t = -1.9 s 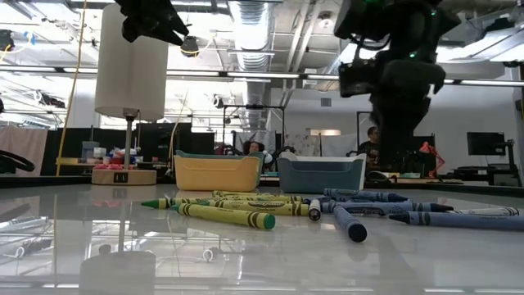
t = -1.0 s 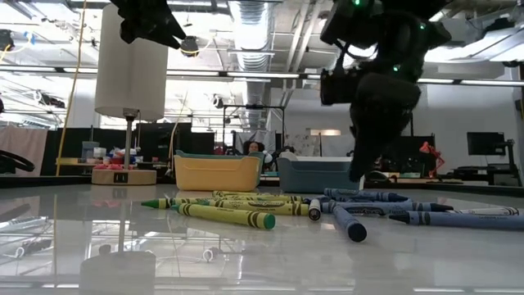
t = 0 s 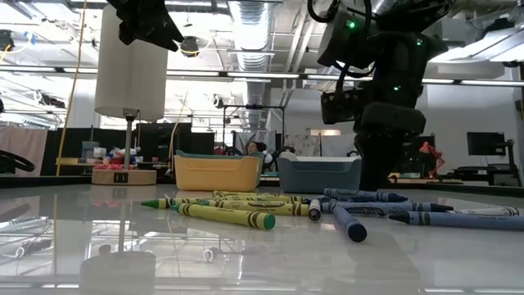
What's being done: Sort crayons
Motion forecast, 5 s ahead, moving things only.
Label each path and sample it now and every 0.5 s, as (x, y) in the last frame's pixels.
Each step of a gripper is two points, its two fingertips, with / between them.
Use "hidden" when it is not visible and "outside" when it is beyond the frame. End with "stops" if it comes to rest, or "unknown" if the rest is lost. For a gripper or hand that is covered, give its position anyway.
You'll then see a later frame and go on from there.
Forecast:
blue crayon: (368, 195) (335, 158) (272, 108) (225, 125) hidden hidden hidden hidden hidden hidden hidden
robot's left gripper: (178, 50)/(183, 42) (178, 50)/(182, 42) (178, 50)/(182, 42) (177, 50)/(181, 43) (171, 42)/(174, 35) (168, 40)/(172, 33) (169, 39)/(173, 31) (184, 28)/(187, 15) (197, 22)/(199, 4) outside outside
robot's right gripper: (365, 206)/(365, 206) (341, 174)/(341, 174) (266, 110)/(266, 110) (222, 124)/(222, 124) (213, 162)/(213, 162) (216, 167)/(219, 167) (244, 94)/(245, 96) (361, 32)/(357, 40) (455, 90)/(438, 99) (449, 113)/(431, 124) (508, 207)/(479, 205)

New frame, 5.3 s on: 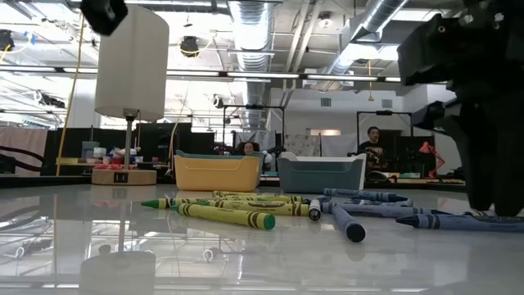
white-wrapped crayon: (483, 215) (483, 215) (481, 214) (413, 150) (344, 85) (323, 114) (318, 146) (317, 165) (317, 170) hidden hidden
robot's left gripper: outside (145, 4)/outside (145, 1)/outside outside outside outside outside outside outside outside outside
robot's right gripper: (506, 214)/(478, 210) (517, 243)/(500, 238) (497, 231)/(497, 231) (437, 166)/(437, 166) (339, 87)/(339, 87) (313, 113)/(313, 113) (315, 151)/(315, 151) (309, 167)/(309, 167) (312, 173)/(311, 172) (306, 142)/(306, 142) (302, 115)/(300, 119)

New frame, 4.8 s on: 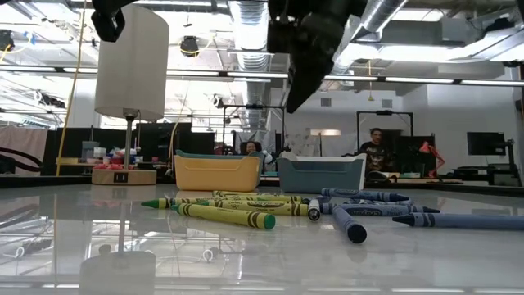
blue crayon: (464, 221) (464, 221) (464, 221) (464, 221) (464, 221) (463, 221) (463, 221) (461, 220) (458, 220) (386, 166) (288, 138)
robot's left gripper: outside outside outside outside (160, 8)/outside (162, 12)/outside (161, 15)/outside stops
robot's right gripper: (290, 108)/(289, 111) (323, 131)/(323, 133) (376, 119)/(375, 125) (468, 136)/(457, 142) (450, 157)/(431, 165) (452, 173)/(429, 178) (486, 244)/(455, 239) (478, 254)/(467, 251) (467, 238)/(466, 238) (375, 165)/(375, 165) (273, 134)/(273, 134)

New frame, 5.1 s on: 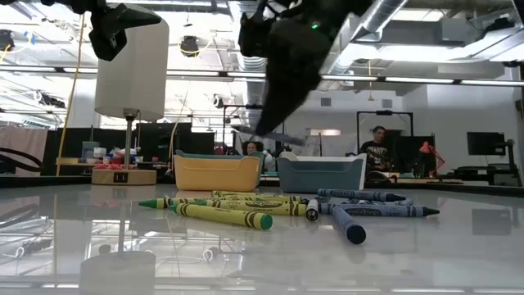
blue crayon: (268, 134) (235, 117) (224, 126) (221, 146) hidden hidden hidden hidden hidden hidden hidden
robot's left gripper: (160, 18)/outside (162, 24)/(160, 1) (163, 28)/(163, 7) (162, 32)/(163, 12) (162, 34)/(162, 14) (161, 34)/(162, 14) (161, 29)/(160, 7) outside outside outside (163, 6)/outside
robot's right gripper: (261, 133)/(261, 133) (223, 113)/(223, 113) (221, 124)/(221, 124) (214, 145)/(214, 145) (213, 154)/(215, 154) (217, 128)/(220, 130) (249, 84)/(251, 90) (256, 3)/(256, 17) outside (401, 24)/(400, 34) (368, 104)/(368, 109)

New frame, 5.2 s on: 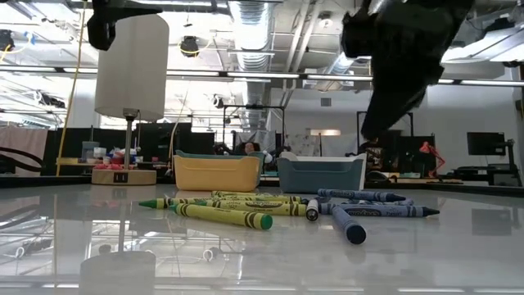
blue crayon: (361, 195) (361, 195) (371, 192) (380, 188) (338, 172) (284, 152) (229, 133) (216, 133) (213, 138) (214, 154) hidden
robot's left gripper: (163, 7)/outside (163, 4)/outside outside (162, 5)/outside (162, 6)/outside (162, 3)/outside (161, 2)/outside (162, 13)/outside (162, 19)/outside stops
robot's right gripper: (366, 133)/(367, 136) (325, 157)/(332, 162) (324, 193)/(332, 193) (336, 196)/(336, 196) (277, 125)/(277, 125) (210, 70)/(211, 70) (197, 113)/(197, 113) (209, 129)/(209, 129) (204, 134)/(204, 134) (198, 145)/(199, 145) (199, 149)/(201, 149)

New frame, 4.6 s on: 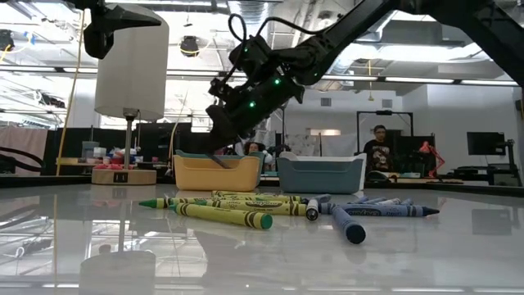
blue crayon: (318, 201) (318, 201) (318, 201) (318, 201) (318, 201) (318, 201) (318, 201) (316, 197) (312, 189) (309, 180) (306, 175)
blue crayon: (349, 225) (349, 225) (349, 225) (349, 225) (349, 225) (349, 225) (349, 225) (358, 225) (380, 228) (402, 230) (416, 231)
blue crayon: (379, 211) (379, 211) (379, 211) (379, 211) (379, 211) (379, 211) (379, 211) (383, 211) (392, 211) (401, 211) (406, 211)
robot's left gripper: (162, 20)/outside (162, 20)/outside (158, 29)/(159, 6) (157, 36)/(160, 15) (158, 35)/(158, 12) (153, 46)/(153, 23) (150, 42)/(149, 20) (149, 47)/(148, 26) (146, 49)/(146, 28) (146, 50)/(146, 28) (148, 54)/(151, 33)
robot's right gripper: (199, 149)/(200, 149) (199, 147)/(202, 147) (263, 104)/(267, 107) (341, 106)/(350, 106) (345, 159)/(358, 160) (322, 169)/(333, 169) (315, 170)/(326, 171) (313, 199)/(325, 201) (319, 209)/(325, 210) (315, 197)/(315, 197) (286, 156)/(286, 156)

